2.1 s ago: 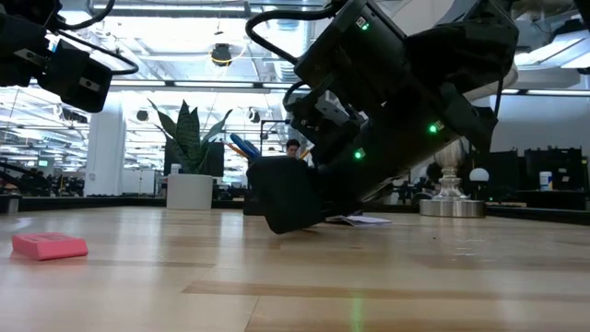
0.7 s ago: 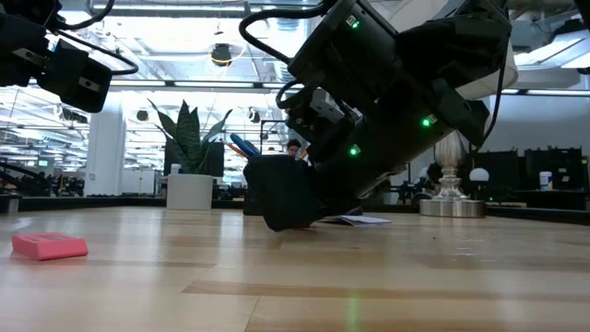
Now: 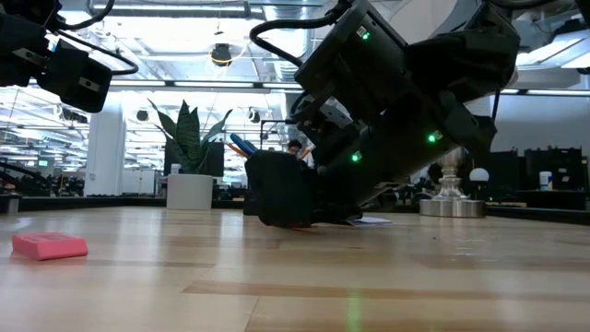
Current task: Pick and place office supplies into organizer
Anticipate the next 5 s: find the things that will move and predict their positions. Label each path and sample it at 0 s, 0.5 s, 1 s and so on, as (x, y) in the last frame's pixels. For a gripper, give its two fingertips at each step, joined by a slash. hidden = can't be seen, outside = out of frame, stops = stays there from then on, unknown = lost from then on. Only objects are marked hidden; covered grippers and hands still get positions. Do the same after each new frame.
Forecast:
pink eraser 1: (299, 224) (299, 224) hidden hidden (295, 220) hidden (278, 165) (281, 164) stops
robot's right gripper: (284, 243)/(304, 239) (286, 244)/(303, 241) (286, 242)/(299, 240) (283, 230)/(295, 227) (277, 220)/(288, 217) (276, 189)/(287, 186) (273, 164)/(281, 160) (281, 157)/(286, 155) (282, 165)/(286, 164) stops

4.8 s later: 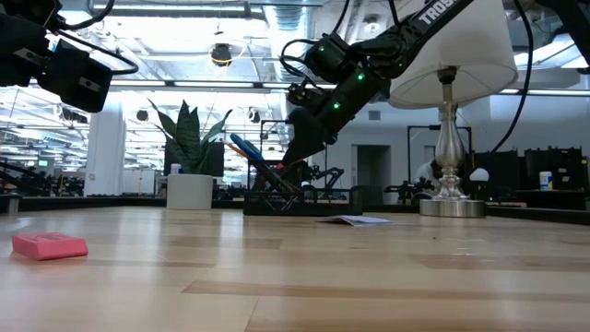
pink eraser 1: (285, 166) (282, 165) (280, 178) (279, 191) (277, 203) stops
robot's left gripper: (83, 58)/(43, 36) (84, 58)/(43, 36) (84, 58)/(43, 36) (84, 58)/(44, 37) (83, 62)/(42, 42) (55, 101)/(3, 87) (65, 136)/(14, 129) (68, 164)/(16, 159) (58, 198)/outside (39, 230)/outside (49, 250)/outside
robot's right gripper: (283, 163)/(286, 163) (278, 158)/(281, 158) (275, 162)/(279, 162) (273, 158)/(277, 158) (264, 139)/(269, 142) (292, 142)/(299, 146) (303, 106)/(314, 110) (307, 95)/(319, 99) stops

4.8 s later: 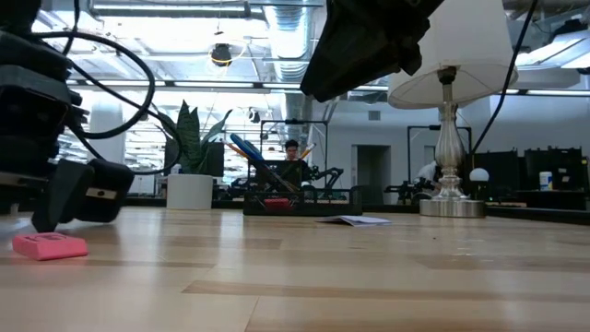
robot's left gripper: (44, 237)/outside (56, 246)/outside (76, 251)/(10, 259) (77, 256)/(1, 269) (60, 266)/outside (43, 272)/outside (5, 279)/outside (25, 274)/outside (50, 272)/outside (70, 274)/outside (80, 277)/outside
robot's right gripper: (306, 92)/(317, 98) (306, 92)/(318, 99) (308, 95)/(318, 101) (308, 94)/(318, 101) (310, 96)/(319, 102) (311, 96)/(320, 104) (311, 97)/(320, 104) (311, 97)/(320, 104) (319, 94)/(327, 102) (325, 94)/(332, 102) (326, 94)/(333, 103)

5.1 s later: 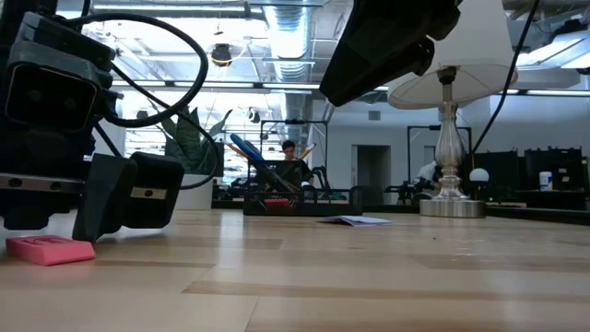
pink eraser 2: (50, 250) (52, 250) (53, 250) (53, 250) (53, 250) (83, 235) (161, 197) (233, 162) (263, 156) (276, 158) (277, 161)
robot's left gripper: (81, 277)/outside (73, 277)/(9, 284) (65, 276)/(11, 283) (63, 274)/(8, 281) (66, 267)/(11, 274) (72, 250)/(18, 255) (147, 206)/(113, 207) (241, 163)/(231, 165) (266, 151)/(263, 153) (279, 156)/(278, 158) (277, 158)/(277, 160)
robot's right gripper: (326, 94)/(333, 103) (326, 94)/(333, 103) (326, 94)/(333, 103) (326, 94)/(333, 103) (326, 94)/(333, 103) (326, 94)/(333, 103) (326, 94)/(333, 103) (327, 96)/(333, 104) (332, 103)/(338, 110) (335, 109)/(341, 114) (335, 109)/(340, 113)

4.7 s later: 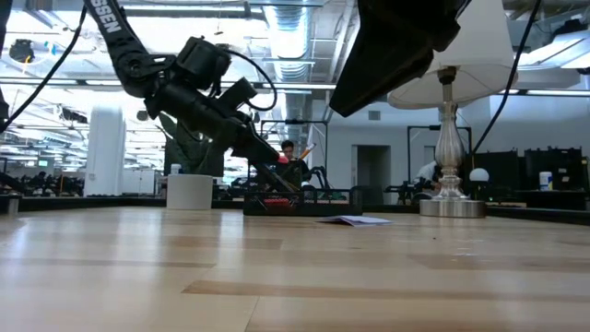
pink eraser 2: (279, 159) (276, 163) (272, 168) (271, 170) (269, 183) (266, 201) stops
robot's left gripper: (279, 156)/(279, 158) (274, 161)/(274, 164) (270, 167)/(269, 171) (271, 167)/(270, 171) (271, 166)/(269, 171) (273, 163)/(271, 170) (268, 159)/(264, 169) (256, 168)/(243, 178) (200, 205)/(184, 211) (190, 210)/(173, 216) (190, 210)/(173, 216)
robot's right gripper: (335, 109)/(340, 113) (335, 109)/(340, 113) (335, 109)/(340, 114) (332, 111)/(338, 115) (332, 111)/(337, 115) (331, 112)/(336, 116) (335, 113)/(344, 119) (344, 101)/(360, 112) (319, 160)/(340, 167) (323, 193)/(365, 197) (324, 198)/(365, 199)

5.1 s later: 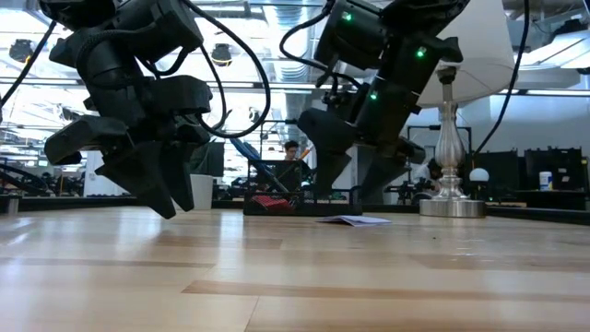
robot's right gripper: (319, 195)/(360, 198) (286, 180)/(329, 206) (324, 204)/(366, 210) (313, 192)/(354, 199) (325, 199)/(366, 202) (331, 200)/(371, 199) (331, 200)/(370, 197) (316, 192)/(355, 193) (306, 188)/(344, 193) (321, 198)/(358, 198) (326, 205)/(364, 203)

